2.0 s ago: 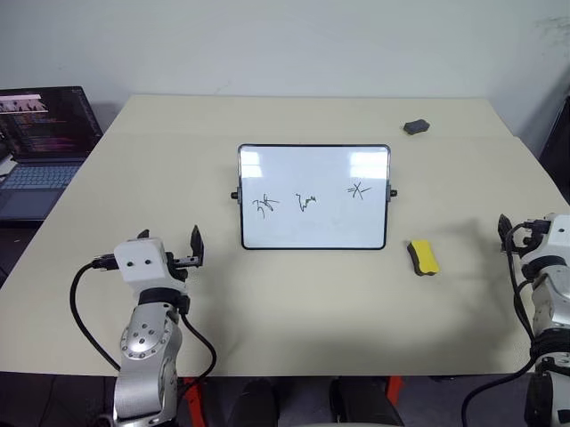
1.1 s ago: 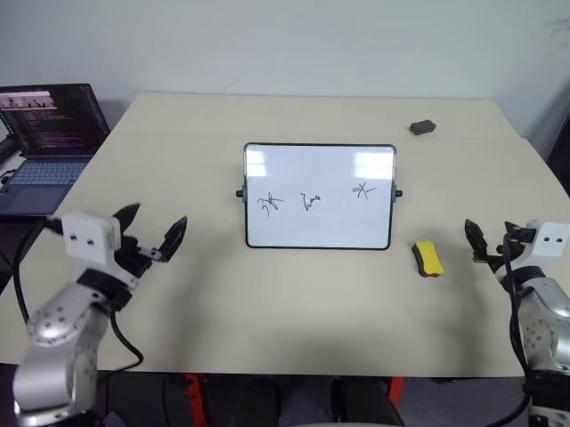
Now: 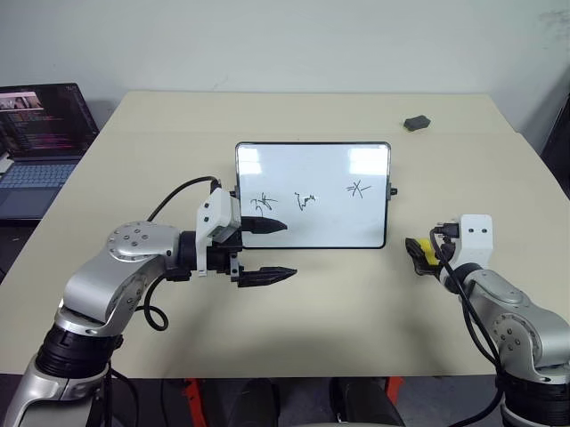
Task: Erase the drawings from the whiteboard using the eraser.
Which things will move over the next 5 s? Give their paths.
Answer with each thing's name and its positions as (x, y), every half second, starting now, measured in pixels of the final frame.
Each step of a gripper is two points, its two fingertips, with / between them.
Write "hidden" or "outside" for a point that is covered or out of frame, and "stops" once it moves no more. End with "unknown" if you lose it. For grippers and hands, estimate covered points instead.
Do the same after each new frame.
yellow and black eraser: (424, 257) (425, 256) (423, 254) (401, 243) (335, 212) (253, 188) (259, 199) (262, 201) (265, 203) (270, 204) (274, 200)
left gripper: (288, 227)/(297, 270) (287, 232)/(297, 276) (282, 233)/(293, 275) (258, 224)/(277, 260) (217, 215)/(244, 243) (190, 218)/(220, 240) (195, 219)/(224, 243) (195, 226)/(224, 250) stops
right gripper: (406, 238)/(443, 237) (407, 242)/(438, 239) (409, 243)/(430, 239) (384, 232)/(406, 229) (316, 209)/(337, 199) (243, 192)/(260, 181) (250, 204)/(266, 192) (252, 206)/(269, 194) (254, 208)/(272, 196) (259, 208)/(277, 197) (262, 203)/(281, 193)

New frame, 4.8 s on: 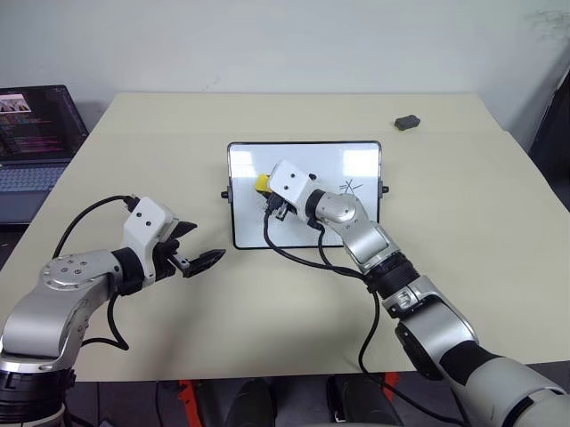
yellow and black eraser: (273, 189) (275, 213) (310, 227) (344, 242) (340, 211) (314, 205) (298, 226) (294, 204) (303, 185) (304, 195) (299, 215)
left gripper: (198, 225)/(225, 250) (199, 225)/(226, 250) (208, 222)/(235, 248) (217, 219)/(244, 246) (231, 210)/(257, 238) (237, 210)/(263, 239) stops
right gripper: (261, 192)/(281, 182) (263, 216)/(282, 206) (293, 227)/(313, 216) (323, 239)/(343, 227) (319, 206)/(338, 196) (298, 203)/(313, 191) (284, 228)/(295, 213) (281, 205)/(294, 191) (291, 186)/(304, 172) (291, 196)/(303, 181) (284, 216)/(296, 201)

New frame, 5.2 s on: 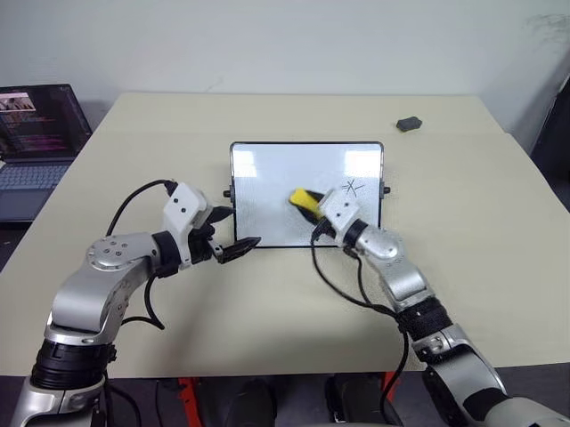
yellow and black eraser: (307, 205) (356, 225) (377, 231) (375, 203) (360, 202) (346, 201) (346, 189) (337, 191) (395, 212) (426, 261) (424, 259)
left gripper: (235, 209)/(261, 238) (247, 213)/(272, 242) (264, 207)/(287, 238) (280, 200)/(301, 233) (279, 201)/(300, 235) (279, 203)/(299, 236) (279, 204)/(299, 237) (279, 205)/(300, 238) (294, 210)/(310, 249) (338, 247)/(337, 294) (346, 246)/(345, 294)
right gripper: (293, 204)/(306, 190) (335, 219)/(356, 211) (358, 225)/(377, 215) (359, 199)/(378, 188) (346, 199)/(362, 188) (332, 199)/(347, 188) (334, 187)/(348, 176) (323, 188)/(339, 178) (378, 204)/(400, 198) (412, 252)/(434, 249) (410, 247)/(432, 246)

